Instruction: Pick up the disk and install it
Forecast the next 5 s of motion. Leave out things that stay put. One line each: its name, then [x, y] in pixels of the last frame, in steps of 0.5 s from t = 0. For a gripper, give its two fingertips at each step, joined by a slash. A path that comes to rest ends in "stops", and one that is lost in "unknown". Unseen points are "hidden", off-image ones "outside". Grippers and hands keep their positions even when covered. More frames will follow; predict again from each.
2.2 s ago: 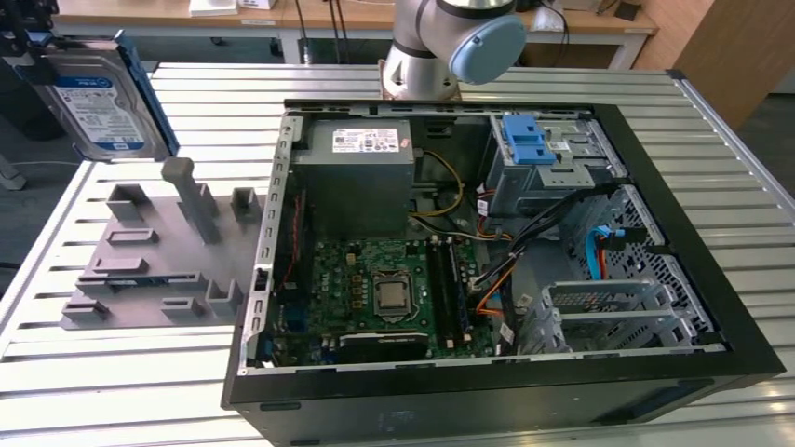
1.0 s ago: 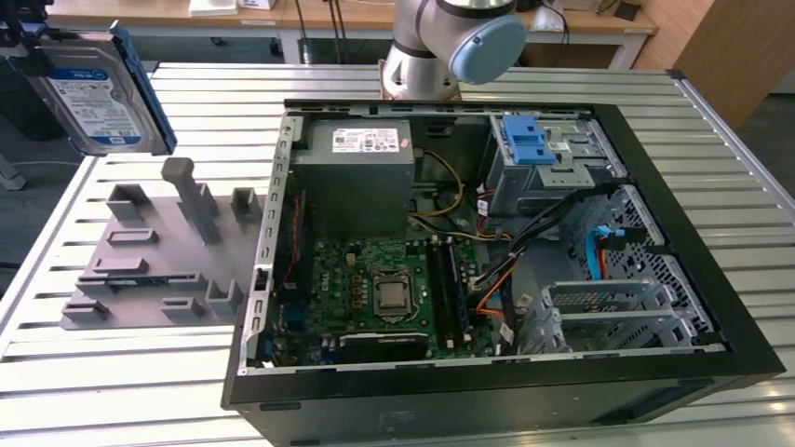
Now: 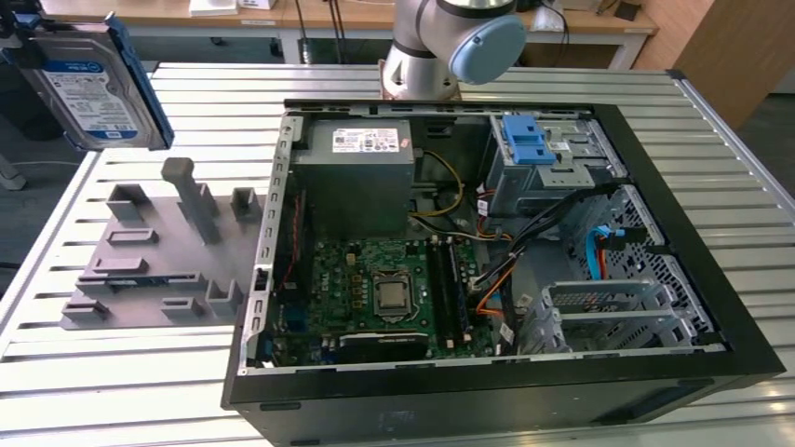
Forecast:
hard disk in blue caddy: [94, 87] [93, 83] [91, 79] [89, 75] [86, 70] [84, 67] [82, 63] [80, 59] [78, 55] [77, 52] [75, 48]
gripper: [51, 56]/[38, 71] [48, 52]/[35, 66] [45, 47]/[32, 62] [42, 43]/[29, 57] [39, 38]/[25, 52] [36, 32]/[22, 47] [33, 28]/[19, 42] [30, 24]/[15, 38] [27, 19]/[13, 34] [25, 15]/[10, 30] [22, 11]/[7, 25]

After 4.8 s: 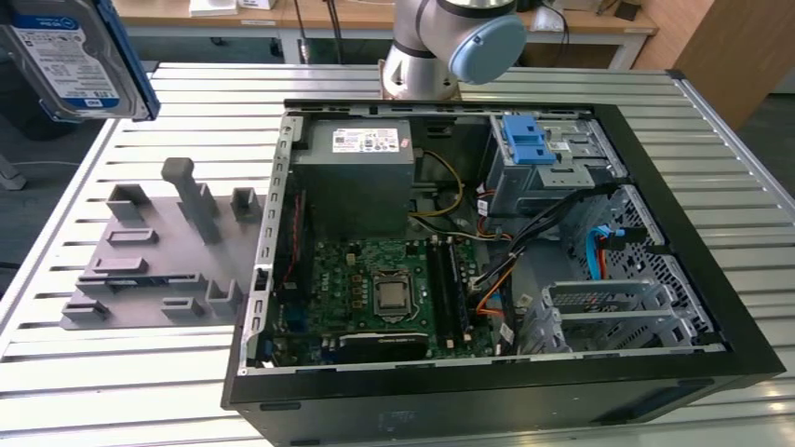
hard disk in blue caddy: [76, 50] [73, 46] [71, 40] [67, 33] [64, 25] [58, 16] [56, 13] [55, 11] [55, 11] [58, 14] [61, 17]
gripper: [23, 13]/[8, 27] [20, 8]/[5, 22] [16, 2]/[1, 16] outside outside outside outside outside outside outside outside

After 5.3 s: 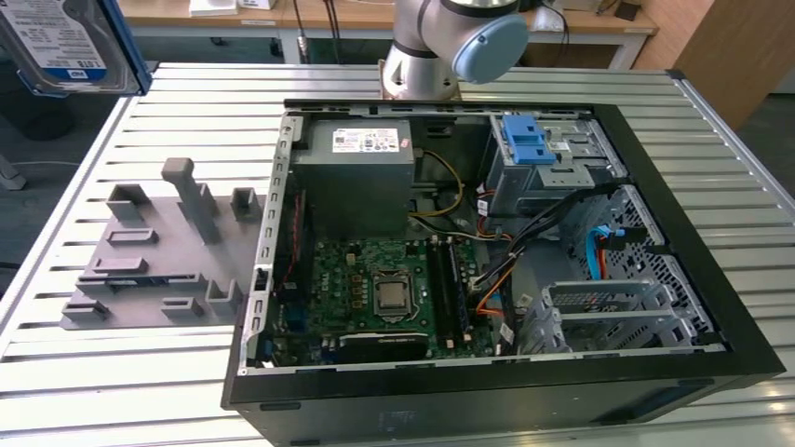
hard disk in blue caddy: [63, 19] [64, 19] [66, 19] [68, 19] [70, 19] [72, 19] [73, 19] [75, 19] [77, 19] stops

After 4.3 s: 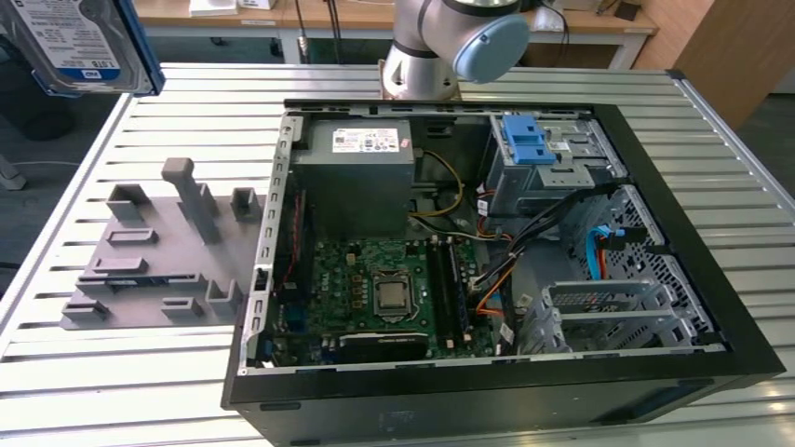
hard disk in blue caddy: [78, 19] [81, 19] [84, 19] [86, 19] [89, 19] [93, 19] [97, 19] [101, 19] [105, 19] [110, 19] [113, 19]

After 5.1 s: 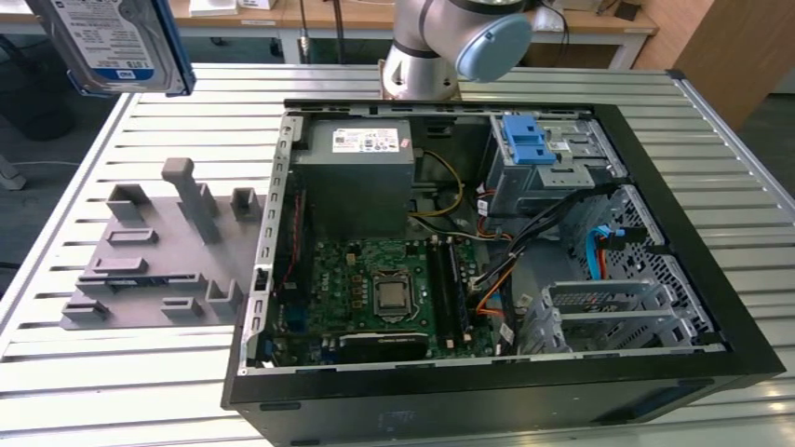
hard disk in blue caddy: [114, 19] [119, 19] [123, 19] [126, 19] [131, 19] [136, 19] [140, 19] [144, 19] [149, 19] [154, 19] [158, 19]

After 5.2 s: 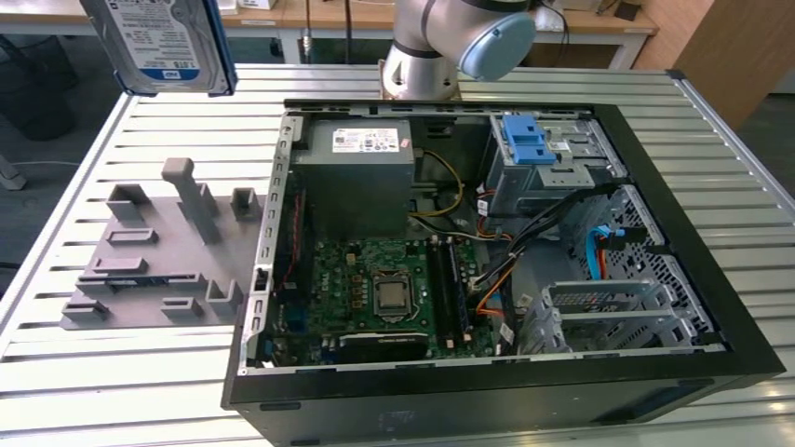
hard disk in blue caddy: [160, 19] [165, 19] [170, 19] [175, 19] [180, 20] [187, 20] [191, 23] stops

